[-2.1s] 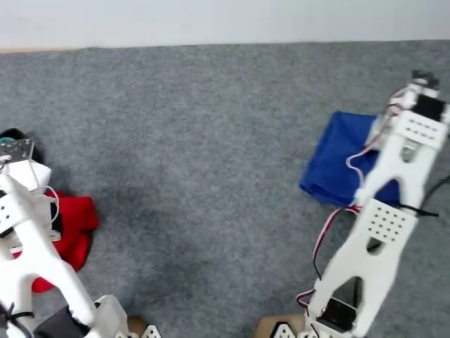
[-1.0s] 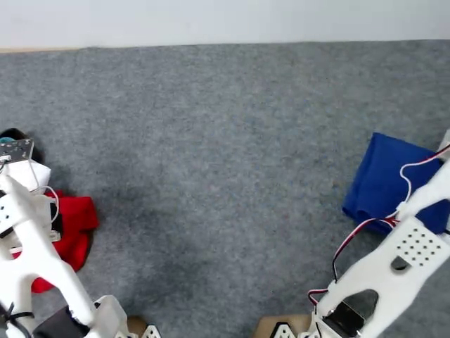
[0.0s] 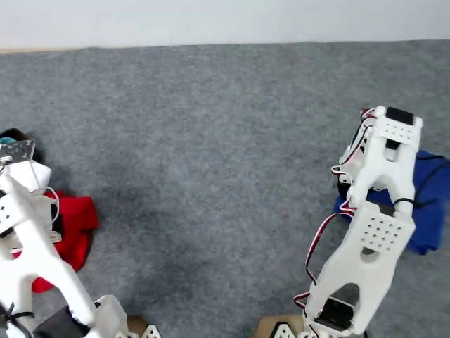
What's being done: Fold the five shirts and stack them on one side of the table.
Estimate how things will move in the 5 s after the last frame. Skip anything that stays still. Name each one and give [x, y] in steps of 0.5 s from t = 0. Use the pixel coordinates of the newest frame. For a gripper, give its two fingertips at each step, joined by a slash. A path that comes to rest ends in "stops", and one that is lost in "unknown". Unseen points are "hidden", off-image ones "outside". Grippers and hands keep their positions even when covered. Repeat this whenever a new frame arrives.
white printed shirt: [17, 197] [17, 197] [17, 197] [17, 197] [17, 197] [17, 197] [23, 181] [32, 158] [196, 120] [215, 141] [198, 176]
left gripper: [56, 225]/[55, 230] [56, 225]/[55, 230] [56, 225]/[55, 230] [56, 225]/[55, 230] [40, 215]/[33, 226] [25, 209]/[12, 225] [23, 173]/[14, 183] [25, 120]/[21, 124] [145, 50]/[136, 52] [139, 94]/[130, 96] [103, 166]/[93, 168]
right gripper: [346, 197]/[366, 199] [360, 170]/[376, 173] [355, 192]/[368, 194] [352, 215]/[361, 217] [347, 228]/[355, 229] [343, 238]/[350, 239] [345, 242]/[352, 243] [347, 246]/[354, 248] [349, 247]/[356, 248] [341, 234]/[349, 234] [330, 217]/[340, 217]

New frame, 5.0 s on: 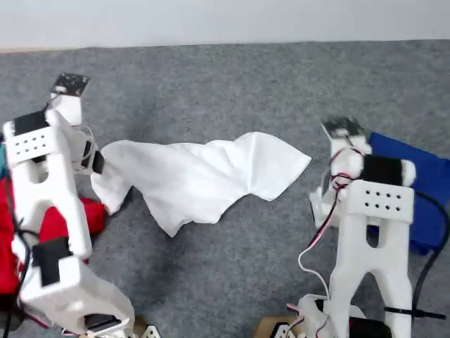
white printed shirt: [198, 176] [198, 176] [198, 176] [198, 176] [198, 176] [202, 174] [212, 170] [225, 164] [237, 159] [237, 138] [228, 134]
left gripper: [103, 166]/[93, 168] [117, 161]/[105, 169] [132, 180]/[114, 194] [133, 183]/[112, 196] [128, 188]/[113, 197] [137, 197]/[127, 201] [178, 199]/[159, 205] [186, 195]/[171, 199] [185, 189]/[177, 192] [145, 162]/[141, 164] [120, 170]/[116, 172]
right gripper: [330, 217]/[340, 217] [294, 187]/[309, 186] [267, 183]/[290, 176] [283, 164]/[305, 158] [291, 164]/[306, 160] [302, 151]/[309, 149] [319, 121]/[324, 121] [332, 112]/[337, 113] [344, 109]/[349, 109] [360, 102]/[365, 103] [364, 94]/[369, 96]

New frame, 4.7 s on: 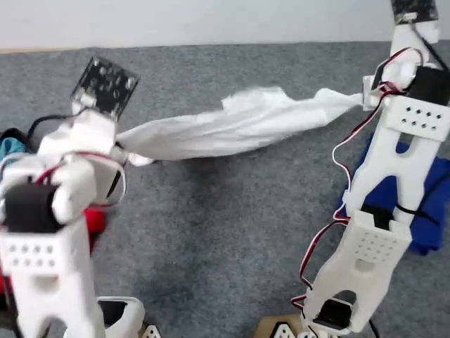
white printed shirt: [233, 125] [225, 139] [225, 163] [225, 187] [225, 187] [225, 188] [225, 189] [224, 188] [208, 180] [195, 180] [184, 183]
left gripper: [120, 145]/[115, 148] [121, 186]/[117, 189] [98, 197]/[82, 200] [76, 208]/[46, 211] [104, 173]/[81, 173] [125, 138]/[109, 145] [146, 145]/[127, 146] [139, 145]/[131, 146] [98, 163]/[94, 165] [77, 175]/[73, 177] [62, 183]/[58, 185]
right gripper: [367, 99]/[372, 100] [361, 92]/[366, 93] [349, 102]/[354, 103] [336, 113]/[342, 113] [326, 121]/[332, 121] [322, 127]/[328, 127] [319, 131]/[325, 131] [319, 132]/[324, 132] [319, 114]/[324, 114] [303, 113]/[312, 112] [283, 118]/[296, 116]

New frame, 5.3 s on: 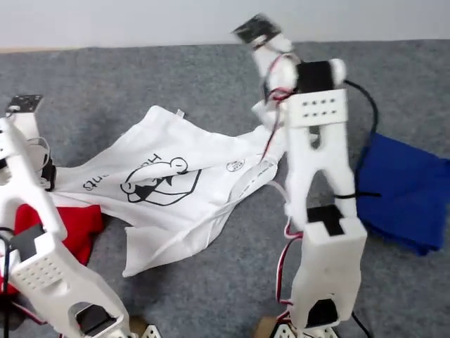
white printed shirt: [177, 184] [175, 184] [175, 184] [175, 184] [175, 184] [174, 179] [175, 158] [181, 149] [186, 160] [205, 181] [209, 196]
left gripper: [53, 189]/[49, 190] [52, 193]/[48, 194] [52, 194]/[48, 196] [53, 195]/[49, 197] [53, 196]/[49, 197] [54, 190]/[50, 191] [54, 161]/[49, 163] [37, 144]/[31, 147] [12, 153]/[8, 157] [1, 183]/[0, 186] [2, 194]/[0, 199]
right gripper: [271, 121]/[287, 118] [226, 167]/[245, 160] [202, 202]/[221, 195] [178, 237]/[198, 229] [174, 246]/[188, 241] [188, 225]/[195, 223] [248, 159]/[253, 156] [310, 120]/[317, 117] [356, 105]/[364, 99] [416, 115]/[426, 108] [424, 129]/[434, 122]

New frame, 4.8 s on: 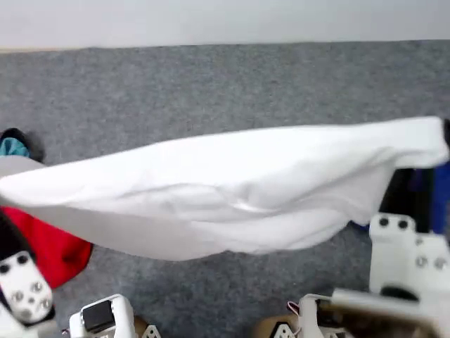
white printed shirt: [211, 189] [206, 207] [205, 209] [207, 200] [209, 194] [209, 199] stops
left gripper: [0, 197]/[0, 201] [6, 190]/[1, 194] [33, 173]/[26, 178] [74, 151]/[68, 155] [108, 137]/[101, 141] [114, 155]/[102, 159] [119, 171]/[103, 169] [111, 172]/[97, 169] [111, 172]/[97, 169] [109, 172]/[97, 169] [105, 171]/[98, 169]
right gripper: [435, 128]/[444, 123] [408, 129]/[417, 122] [370, 125]/[378, 118] [324, 118]/[330, 113] [290, 115]/[297, 110] [298, 131]/[312, 121] [274, 148]/[291, 140] [252, 143]/[271, 139] [240, 150]/[259, 144] [236, 153]/[253, 147] [239, 154]/[250, 149]

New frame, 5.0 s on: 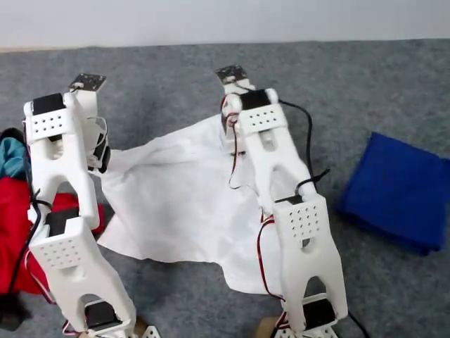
left gripper: [105, 171]/[98, 169] [105, 171]/[98, 169] [105, 172]/[98, 170] [113, 168]/[104, 165] [118, 166]/[107, 161] [116, 177]/[103, 162] [126, 183]/[114, 161] [137, 183]/[127, 161] [136, 185]/[127, 162] [132, 188]/[125, 165] [124, 190]/[119, 171]
right gripper: [239, 154]/[250, 149] [245, 159]/[255, 156] [236, 169]/[243, 166] [250, 153]/[257, 151] [266, 139]/[272, 138] [290, 139]/[296, 139] [297, 139]/[303, 139] stops

